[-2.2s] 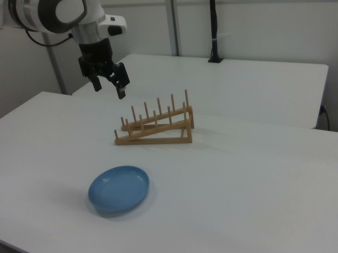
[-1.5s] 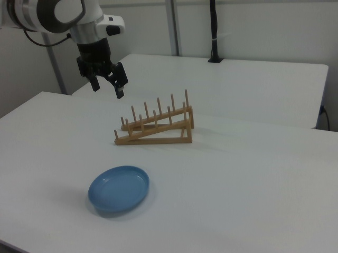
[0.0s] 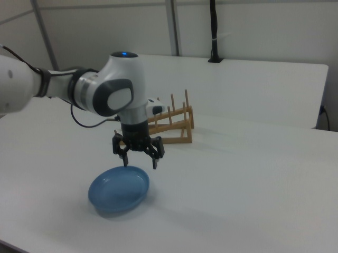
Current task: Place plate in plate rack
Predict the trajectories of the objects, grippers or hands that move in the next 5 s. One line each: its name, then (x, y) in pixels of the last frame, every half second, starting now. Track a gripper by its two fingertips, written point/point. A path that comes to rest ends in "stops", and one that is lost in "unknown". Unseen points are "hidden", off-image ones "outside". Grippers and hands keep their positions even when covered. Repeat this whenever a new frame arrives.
blue plate: (119, 190) (119, 190) (119, 188) (122, 176) (132, 138) (142, 100) (151, 81) (162, 66) (180, 69) stops
gripper: (154, 167)/(128, 165) (163, 184)/(139, 182) (154, 190)/(149, 189) (149, 183)/(147, 182) (154, 143)/(153, 143) (164, 99)/(163, 99) (164, 73)/(163, 73) (169, 65)/(168, 65) (184, 70)/(183, 70) (186, 71)/(186, 71) (179, 69)/(178, 69)

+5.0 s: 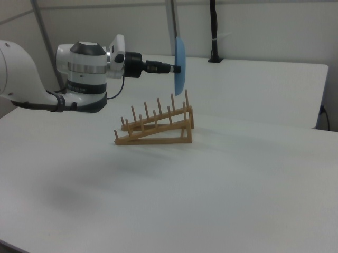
blue plate: (180, 66) (181, 73) (179, 80) (178, 86) (179, 90) (179, 93) (180, 97) stops
gripper: (180, 69)/(179, 69) (180, 76)/(179, 76) (179, 83)/(179, 83) (177, 87)/(177, 87) (177, 90)/(177, 90) (178, 92)/(175, 91) (176, 89)/(171, 83) (159, 77)/(154, 65) (136, 81)/(134, 67) (113, 89)/(111, 75) (114, 91)/(106, 78)

